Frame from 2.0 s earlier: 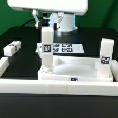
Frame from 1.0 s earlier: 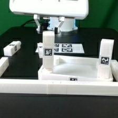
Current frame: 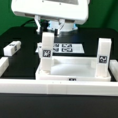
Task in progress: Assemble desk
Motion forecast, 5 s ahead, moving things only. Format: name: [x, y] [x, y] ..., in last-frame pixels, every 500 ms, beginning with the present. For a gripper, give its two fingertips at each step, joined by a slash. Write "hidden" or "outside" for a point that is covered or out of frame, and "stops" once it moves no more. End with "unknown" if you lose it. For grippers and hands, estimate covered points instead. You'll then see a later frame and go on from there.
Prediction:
white desk top: [73, 70] [73, 70] [73, 70] [73, 70] [73, 70] [73, 70] [73, 70] [73, 70] [73, 70] [75, 70] [77, 69]
white desk leg: [103, 58] [103, 58] [103, 58] [103, 58] [103, 58] [103, 58] [103, 58] [103, 58] [104, 58] [105, 57] [108, 56]
gripper: [42, 34]/[53, 36] [38, 34]/[56, 36] [35, 33]/[59, 36] [33, 24]/[58, 27] [35, 30]/[60, 32] [38, 35]/[63, 35] [33, 39]/[58, 39] [40, 40]/[51, 40] [40, 40]/[51, 40] [39, 40]/[48, 40] [43, 40]/[50, 42]

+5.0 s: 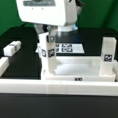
white desk leg: [48, 53] [53, 53] [53, 53] [53, 53] [53, 53] [53, 53] [53, 53] [50, 53] [51, 53] [54, 54] [57, 55]
white desk top: [77, 69] [80, 69] [80, 69] [80, 69] [80, 69] [80, 69] [80, 69] [76, 69] [78, 69] [79, 69] [77, 68]
white desk leg: [108, 56] [110, 55] [110, 55] [110, 55] [110, 55] [110, 55] [110, 55] [107, 56] [109, 56] [110, 54] [109, 53]
gripper: [43, 40]/[50, 42] [47, 40]/[52, 42] [45, 40]/[60, 43] [44, 41]/[65, 42] [41, 42]/[66, 41] [39, 43]/[62, 41] [43, 42]/[57, 41] [45, 42]/[56, 41] [45, 42]/[56, 42] [48, 42]/[57, 43] [54, 42]/[60, 44]

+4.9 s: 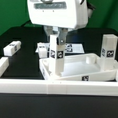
white desk leg: [57, 55] [57, 55] [57, 55] [57, 55] [57, 55] [57, 55] [57, 56] [57, 56] [56, 56] [57, 56] [60, 56]
white desk top: [77, 68] [77, 68] [76, 68] [76, 68] [76, 68] [76, 68] [76, 68] [76, 68] [76, 68] [75, 67] [74, 67]
white desk leg: [109, 53] [109, 53] [108, 52] [108, 52] [108, 52] [108, 52] [108, 52] [108, 52] [108, 52] [107, 51] [106, 50]
gripper: [53, 42]/[59, 44] [55, 42]/[61, 44] [50, 42]/[66, 45] [47, 43]/[69, 45] [45, 45]/[69, 45] [44, 46]/[68, 44] [51, 45]/[61, 45] [51, 45]/[62, 45] [52, 45]/[62, 46] [56, 45]/[63, 46] [55, 44]/[67, 47]

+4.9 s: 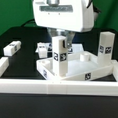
white desk leg: [60, 56] [60, 56] [61, 57] [61, 57] [61, 57] [62, 57] [61, 57] [62, 57] [64, 57] stops
white desk leg: [106, 50] [106, 50] [106, 50] [106, 50] [106, 50] [106, 50] [106, 50] [105, 49] [104, 48] stops
gripper: [57, 45]/[64, 46] [51, 44]/[71, 47] [49, 45]/[73, 46] [48, 46]/[72, 45] [49, 47]/[70, 45] [55, 46]/[65, 45] [55, 46]/[65, 46] [58, 46]/[68, 46] [62, 45]/[70, 47] [57, 45]/[74, 48] [54, 46]/[78, 47]

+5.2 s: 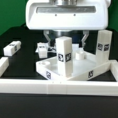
white desk leg: [65, 57] [65, 57] [65, 57] [66, 57] [67, 57] [67, 57] [68, 58] [70, 58] [71, 58] stops
white desk top: [73, 66] [73, 66] [73, 66] [73, 66] [73, 66] [73, 66] [71, 66] stops
white desk leg: [104, 47] [104, 47] [104, 47] [104, 47] [103, 47] [103, 47] [100, 46] [99, 45] stops
gripper: [54, 46]/[78, 47] [54, 48]/[78, 47] [53, 48]/[75, 46] [59, 47]/[72, 45] [61, 47]/[70, 46] [60, 47]/[71, 46] [63, 47]/[74, 48] [67, 47]/[75, 48] [59, 47]/[81, 49] [60, 47]/[85, 48] [62, 48]/[85, 47]

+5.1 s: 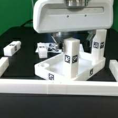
white desk top: [70, 66] [70, 66] [70, 66] [70, 66] [71, 66] [72, 66] [73, 66] stops
white desk leg: [99, 45] [99, 45] [99, 45] [98, 45] [100, 45] [101, 46] [102, 46] stops
gripper: [61, 49]/[84, 46] [63, 49]/[79, 46] [67, 48]/[76, 47] [66, 48]/[76, 47] [66, 48]/[77, 49] [69, 48]/[78, 49] [70, 47]/[80, 49] [64, 47]/[86, 49] [62, 48]/[87, 48] [60, 49]/[83, 47] [65, 49]/[78, 47]

